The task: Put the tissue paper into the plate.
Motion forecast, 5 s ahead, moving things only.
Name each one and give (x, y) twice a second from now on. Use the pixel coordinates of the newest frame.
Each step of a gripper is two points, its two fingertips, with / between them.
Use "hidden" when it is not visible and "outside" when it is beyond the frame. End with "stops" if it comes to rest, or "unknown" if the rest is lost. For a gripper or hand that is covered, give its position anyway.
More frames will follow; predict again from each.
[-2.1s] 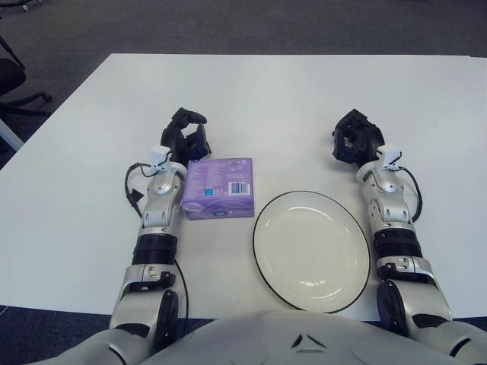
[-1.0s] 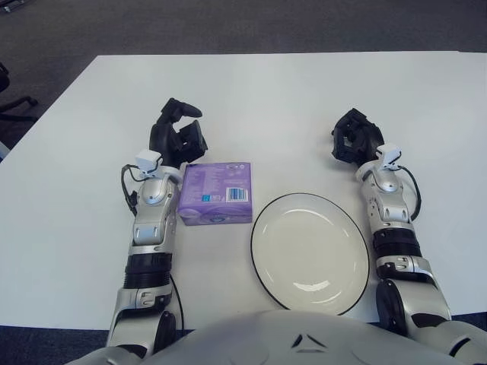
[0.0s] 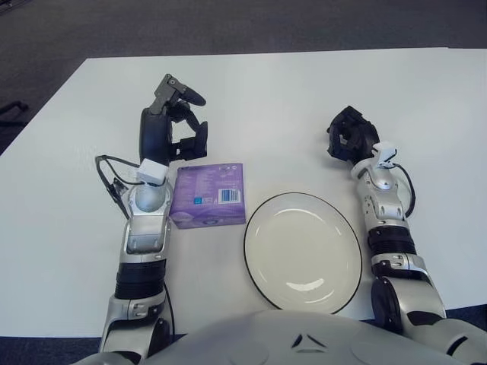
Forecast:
purple tissue pack: (208, 195) (209, 194) (210, 194) (215, 193) (221, 192) stops
white plate with dark rim: (303, 254) (304, 254) (306, 253) (309, 253) stops
left gripper: (205, 122)/(205, 103) (206, 143)/(207, 114) (206, 164)/(209, 125) (202, 181)/(209, 131) (198, 197)/(208, 130) (199, 198)/(208, 126) (217, 195)/(223, 113) (229, 197)/(234, 111) (239, 201)/(252, 119) (243, 208)/(257, 129) (245, 213)/(256, 144)
right gripper: (333, 127)/(328, 131) (335, 128)/(330, 131) (337, 128)/(332, 132) (341, 130)/(337, 134) stops

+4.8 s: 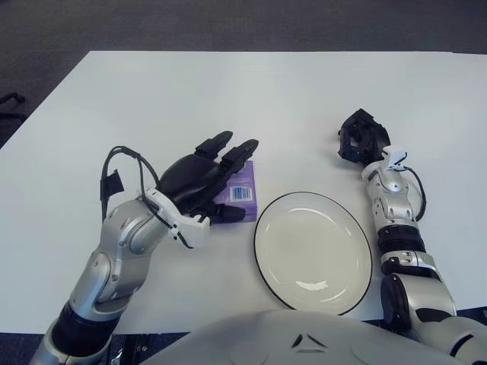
purple tissue pack: (221, 192) (219, 191) (218, 189) (217, 182) (216, 173) (213, 165) (208, 155) (210, 142) (218, 127) (235, 113) (257, 120)
left gripper: (246, 214)/(258, 141) (244, 213)/(253, 149) (244, 208)/(251, 148) (244, 197)/(249, 144) (243, 189)/(247, 142) (239, 182)/(245, 139) (231, 174)/(241, 133) (230, 164)/(242, 124) (237, 152)/(252, 110) (250, 143)/(272, 98) (261, 155)/(294, 111)

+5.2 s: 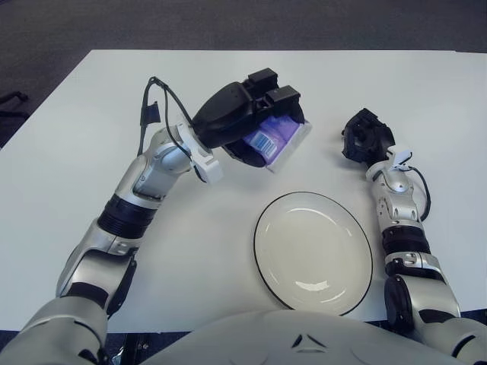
purple tissue pack: (266, 129) (283, 153) (298, 179) (305, 197) (302, 206) (294, 210) (288, 218) (287, 223) (288, 223) (292, 224) (296, 225)
white plate with dark rim: (313, 253) (313, 253) (311, 253) (310, 253) (310, 253) (309, 253) (309, 253) (309, 253) (309, 252) (310, 245) (312, 240)
left gripper: (265, 164)/(303, 122) (270, 188)/(323, 157) (275, 211)/(337, 184) (276, 225)/(344, 207) (271, 230)/(339, 217) (262, 232)/(327, 220) (255, 239)/(321, 229) (255, 245)/(322, 235) (258, 248)/(321, 233) (269, 253)/(332, 229) (278, 252)/(353, 218)

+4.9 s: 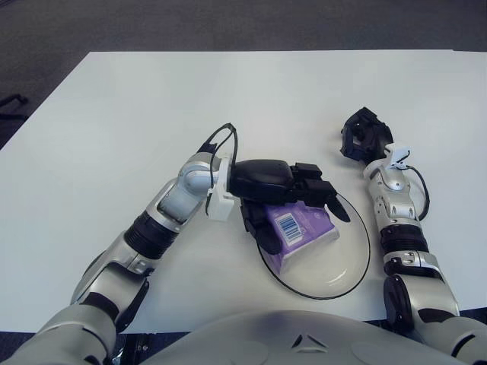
left gripper: (278, 253)/(349, 221) (279, 248)/(367, 204) (280, 237)/(368, 185) (281, 233)/(369, 180) (271, 221)/(352, 160) (262, 195)/(324, 130) (239, 170)/(287, 95) (224, 138)/(245, 65) (208, 118)/(217, 66) (191, 110)/(201, 86) (186, 111)/(194, 101)
right gripper: (345, 129)/(342, 132) (346, 128)/(343, 132) (337, 128)/(337, 133) (335, 129)/(336, 134) (338, 129)/(339, 134) (340, 127)/(339, 132) stops

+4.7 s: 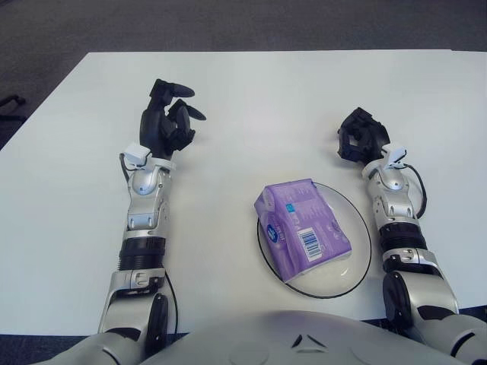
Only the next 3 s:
left gripper: (183, 106)/(194, 94) (188, 114)/(194, 105) (191, 119)/(195, 112) (193, 121)/(198, 113) stops

